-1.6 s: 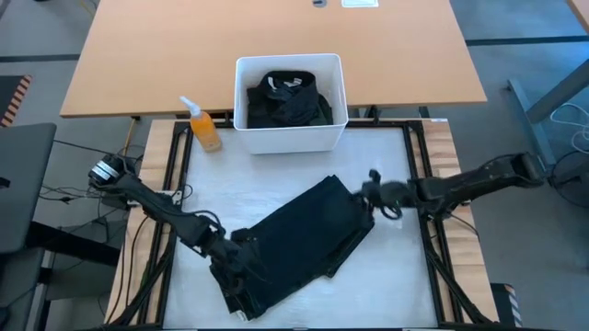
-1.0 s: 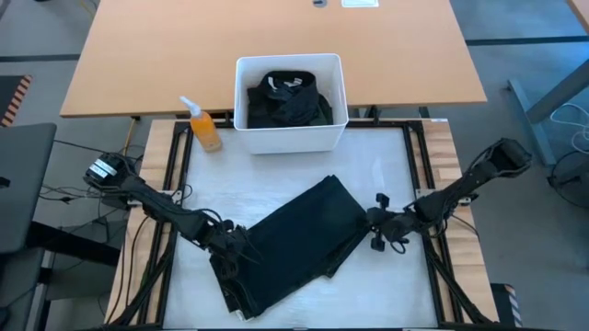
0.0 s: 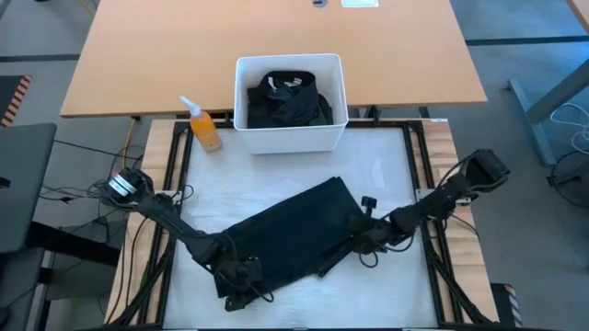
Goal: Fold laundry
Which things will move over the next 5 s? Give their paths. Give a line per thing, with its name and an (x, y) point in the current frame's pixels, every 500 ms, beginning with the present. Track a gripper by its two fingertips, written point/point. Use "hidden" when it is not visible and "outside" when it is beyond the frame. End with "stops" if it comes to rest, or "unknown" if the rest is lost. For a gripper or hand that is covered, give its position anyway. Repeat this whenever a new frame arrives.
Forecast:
dark trousers with white tag: (289, 239) (289, 236) (289, 232) (289, 229) (290, 227) (290, 227) (290, 227) (298, 223) (331, 211) (340, 210) (334, 211)
robot's left gripper: (242, 285)/(242, 298) (240, 273)/(239, 287) (240, 231)/(242, 244) (226, 227)/(230, 238) (240, 218)/(244, 231) (268, 229)/(268, 243) (270, 239)/(269, 252) (271, 238)/(272, 251) (318, 243)/(318, 256) (344, 223)/(344, 237) (340, 194)/(348, 205)
robot's right gripper: (349, 219)/(349, 218) (361, 208)/(362, 207) (346, 190)/(347, 189) (334, 191)/(334, 191) (341, 186)/(342, 184) (358, 193)/(365, 187) (350, 207)/(360, 200) (353, 197)/(354, 196) (373, 171)/(374, 169) (367, 178)/(367, 176) (356, 179)/(356, 177)

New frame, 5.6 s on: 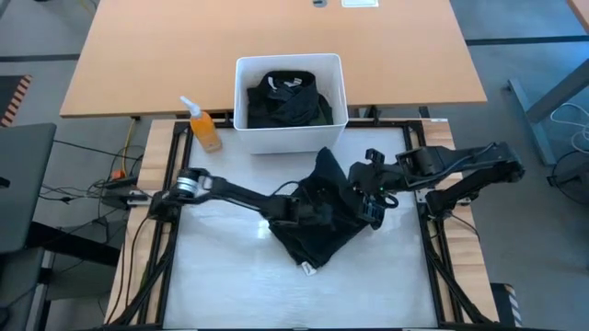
dark trousers with white tag: (325, 214) (324, 214) (317, 220) (316, 221) (316, 221) (315, 221) (317, 229) stops
robot's left gripper: (328, 191)/(333, 202) (261, 202)/(268, 214) (267, 226)/(273, 237) (268, 225)/(273, 236) (265, 224)/(271, 235) (267, 221)/(272, 232) (268, 218)/(273, 228) (269, 214)/(275, 225) (270, 210)/(276, 220) (271, 212)/(277, 223) (273, 208)/(279, 218)
robot's right gripper: (348, 189)/(348, 187) (344, 190)/(345, 188) (316, 213)/(316, 211) (297, 232)/(298, 224) (317, 217)/(320, 203) (305, 230)/(306, 229) (299, 250)/(299, 249) (292, 256)/(292, 255) (296, 229)/(296, 228) (286, 228)/(286, 227) (283, 208)/(283, 207)

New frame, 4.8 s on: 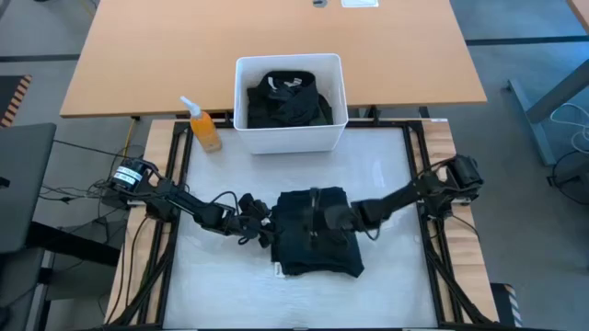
robot's left gripper: (272, 210)/(277, 220) (269, 205)/(275, 216) (272, 191)/(278, 201) (291, 189)/(297, 199) (287, 178)/(293, 189) (298, 225)/(300, 239) (289, 242)/(292, 254) stops
robot's right gripper: (286, 214)/(287, 213) (283, 212)/(283, 211) (298, 231)/(298, 230) (301, 250)/(300, 249) (305, 244)/(305, 243) (327, 200)/(328, 200) (335, 198)/(335, 197) (334, 190)/(334, 189) (338, 211)/(338, 210) (312, 248)/(312, 247) (317, 240)/(317, 239)

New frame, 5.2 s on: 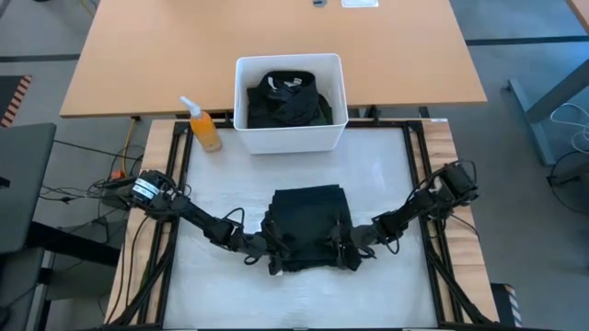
dark trousers with white tag: (311, 227) (321, 209) (328, 201) (329, 200) (329, 200) (352, 189) (368, 180) (377, 174) stops
robot's left gripper: (290, 241)/(292, 253) (279, 223)/(282, 237) (278, 221)/(282, 234) (280, 222)/(284, 234) (280, 222)/(284, 234) (280, 223)/(284, 235) (280, 223)/(284, 236) (281, 224)/(284, 237) (308, 210)/(309, 225) (275, 78)/(285, 89) (265, 77)/(274, 85)
robot's right gripper: (318, 239)/(318, 238) (328, 221)/(328, 220) (331, 202)/(332, 202) (314, 212)/(314, 211) (312, 221)/(312, 220) (339, 208)/(339, 208) (358, 190)/(358, 190) (357, 184)/(357, 184) (349, 194)/(350, 193) (337, 224)/(337, 223) (341, 216)/(341, 215)

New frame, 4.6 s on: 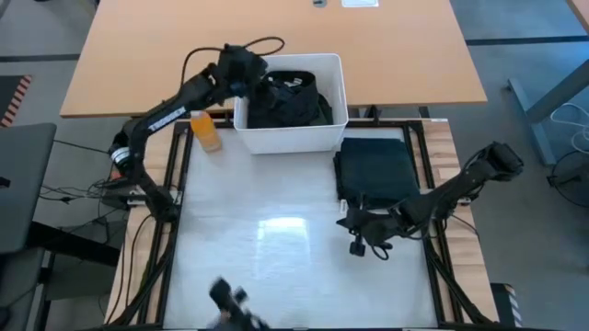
black drawstring pants with logo: (285, 99) (285, 99) (285, 99) (285, 99) (285, 99) (285, 99) (285, 100) (285, 99) (282, 112) (273, 152) (261, 200)
robot's left gripper: (267, 75)/(277, 84) (264, 77)/(273, 85) (272, 85)/(274, 88) (282, 44)/(282, 44) (260, 65)/(260, 65) (269, 75)/(273, 82) (264, 79)/(271, 90) (281, 92)/(282, 93) (287, 68)/(287, 68) (192, 176)/(192, 176) (257, 220)/(257, 220)
robot's right gripper: (336, 223)/(337, 222) (342, 216)/(342, 216) (340, 220)/(341, 219) (336, 219)/(337, 218) (335, 207)/(335, 206) (333, 216)/(333, 215) (332, 207)/(332, 206) (332, 206)/(332, 205) (336, 201)/(337, 200) (357, 194)/(357, 193) (346, 237)/(345, 236)

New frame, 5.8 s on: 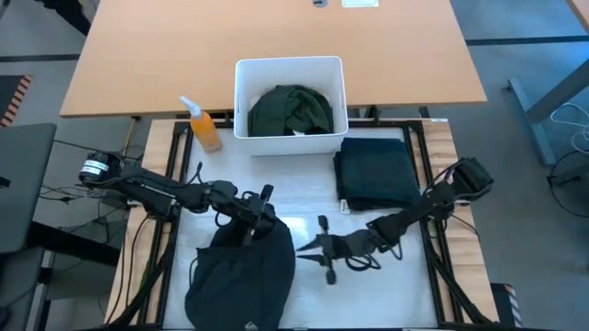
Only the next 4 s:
black drawstring pants with logo: (242, 277) (242, 277) (242, 277) (246, 275) (256, 271) (266, 267) (273, 264) (274, 262) (274, 259)
robot's left gripper: (286, 227)/(286, 227) (286, 225)/(286, 225) (289, 227)/(289, 227) (289, 221)/(287, 229) (273, 211)/(272, 221) (263, 215)/(265, 224) (261, 221)/(263, 227) (264, 210)/(264, 211) (260, 212)/(260, 212)
robot's right gripper: (297, 257)/(296, 251) (294, 251)/(295, 232) (290, 240)/(292, 228) (301, 238)/(301, 238) (333, 234)/(333, 234) (333, 233)/(333, 232) (333, 233)/(333, 232) (336, 235)/(336, 232) (332, 231)/(332, 224)

